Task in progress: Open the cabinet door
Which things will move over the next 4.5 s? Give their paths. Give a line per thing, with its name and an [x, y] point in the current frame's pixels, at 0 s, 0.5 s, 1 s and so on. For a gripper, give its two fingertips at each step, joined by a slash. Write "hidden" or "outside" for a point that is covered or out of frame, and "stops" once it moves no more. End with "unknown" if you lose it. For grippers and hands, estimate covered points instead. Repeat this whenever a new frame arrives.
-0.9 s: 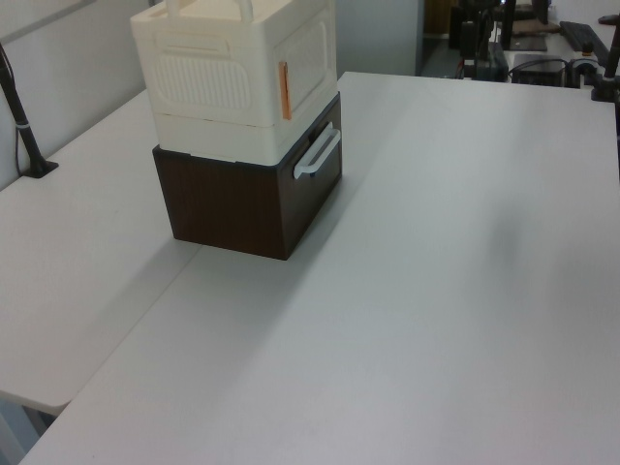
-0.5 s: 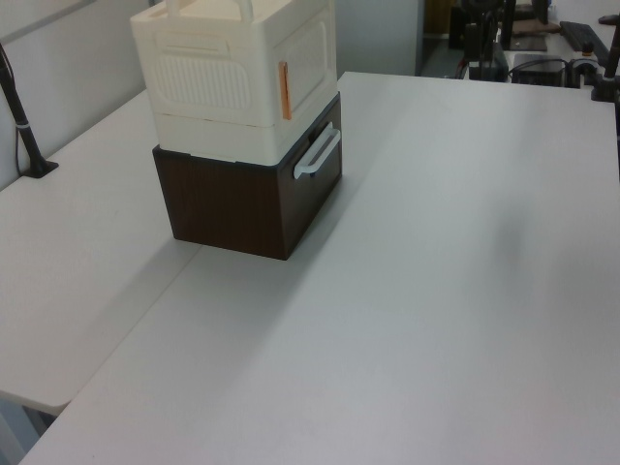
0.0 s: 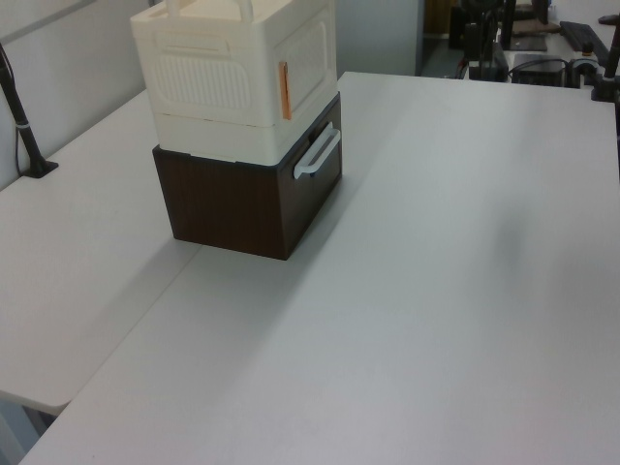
cream cabinet door with orange handle: [303, 68] [303, 68] [303, 68] [303, 68] [303, 68] [303, 68] [303, 67] [302, 66] [327, 66] [350, 67]
gripper: [487, 61]/[476, 79] [487, 61]/[476, 79] [456, 62]/[448, 79] [369, 61]/[358, 75] [316, 78]/[299, 92] [297, 75]/[278, 89] [290, 77]/[279, 86] [286, 80]/[283, 83] [320, 81]/[318, 84] [427, 57]/[421, 67]

